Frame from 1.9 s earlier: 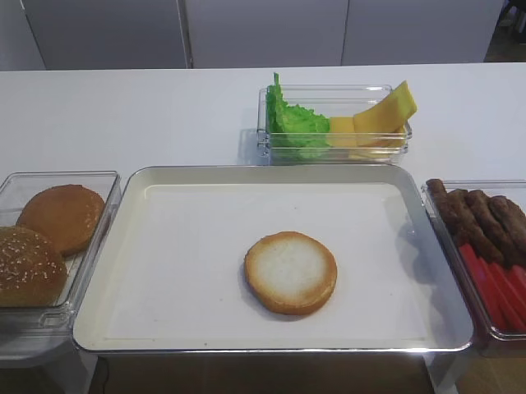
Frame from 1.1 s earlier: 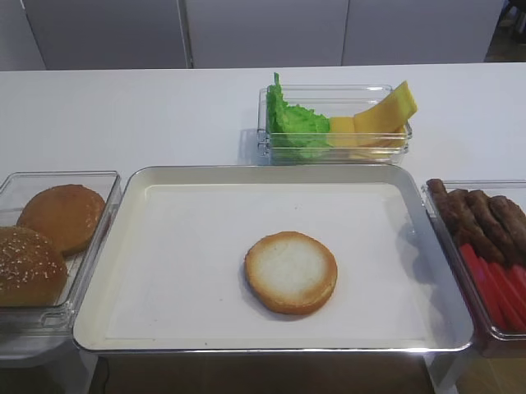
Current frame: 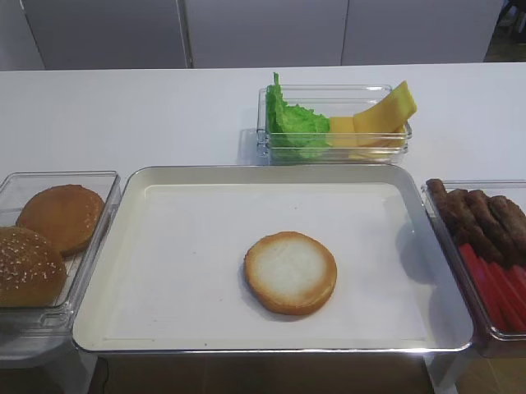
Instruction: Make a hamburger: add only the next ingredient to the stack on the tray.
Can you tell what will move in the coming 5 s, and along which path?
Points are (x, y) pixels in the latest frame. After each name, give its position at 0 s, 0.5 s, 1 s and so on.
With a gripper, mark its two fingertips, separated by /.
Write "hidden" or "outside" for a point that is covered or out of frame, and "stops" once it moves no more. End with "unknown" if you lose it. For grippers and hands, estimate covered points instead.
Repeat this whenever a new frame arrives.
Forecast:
green lettuce leaf: (280, 114) (280, 114) (280, 114) (280, 114) (280, 114) (280, 114) (281, 109) (285, 88) (305, 63) (338, 110) (345, 195)
robot's right gripper: outside (465, 34)/(508, 45) (360, 27)/(390, 40) (279, 57)/(306, 67) (264, 79)/(289, 87) (271, 83)/(283, 87) (275, 86)/(278, 87) (282, 59)/(285, 59) (304, 24)/(306, 24) (339, 72)/(342, 72) (341, 158)/(344, 158)

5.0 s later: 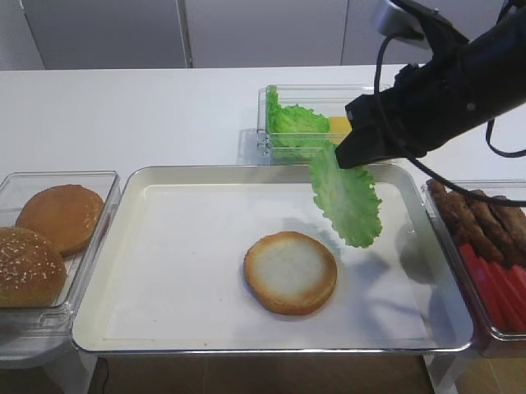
green lettuce leaf: (345, 195) (323, 203) (309, 217) (312, 230) (311, 232) (300, 255) (296, 263) stops
robot's right gripper: (341, 158)/(344, 158) (327, 169)/(329, 169) (298, 196)/(300, 195) (302, 216)/(304, 216) (298, 215)/(300, 214) (292, 213)/(300, 211) (288, 218)/(321, 212) (416, 149)/(458, 146) outside outside outside

